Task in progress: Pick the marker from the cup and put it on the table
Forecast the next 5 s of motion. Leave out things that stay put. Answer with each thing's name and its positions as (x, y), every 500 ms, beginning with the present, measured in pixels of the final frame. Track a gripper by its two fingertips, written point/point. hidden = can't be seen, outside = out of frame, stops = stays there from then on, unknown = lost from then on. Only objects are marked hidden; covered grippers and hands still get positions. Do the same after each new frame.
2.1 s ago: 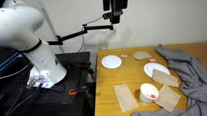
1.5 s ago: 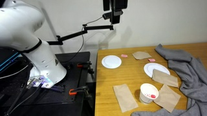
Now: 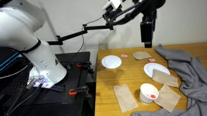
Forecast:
gripper: (150, 46)/(152, 31) (143, 63)/(152, 50) (143, 75)/(156, 65) (147, 83)/(161, 73) (145, 89)/(159, 79) (145, 89)/(159, 80) (147, 91)/(162, 84) (147, 92)/(159, 88) (145, 94)/(156, 90) (147, 95)/(156, 92) (147, 97)/(156, 94)

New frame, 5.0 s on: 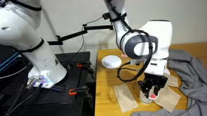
white marker with red dots and red cap: (148, 96) (148, 96) (148, 95) (148, 91) (148, 81) (147, 69) (147, 58) (143, 57) (139, 58) (136, 59) (133, 59)
gripper: (147, 97)/(156, 94) (150, 98)/(155, 97) (152, 97)/(155, 97) (153, 92)/(156, 91) (160, 83)/(163, 82) (169, 64)/(170, 62) (159, 52)/(159, 51) (149, 48)/(148, 47) (146, 52)/(144, 51) (145, 54)/(143, 52) (141, 50)/(139, 49)

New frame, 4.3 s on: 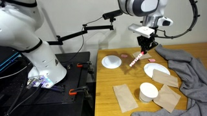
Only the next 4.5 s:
white marker with red dots and red cap: (137, 59) (135, 59) (132, 59) (130, 60) (130, 63) (129, 66) (129, 67) stops
gripper: (145, 54)/(143, 52) (143, 52)/(141, 51) (138, 51)/(136, 50) (136, 55)/(134, 54) (134, 58)/(132, 57) (134, 61)/(132, 60) (137, 62)/(130, 59) (143, 56)/(133, 53) (147, 47)/(135, 45) (146, 39)/(133, 38)

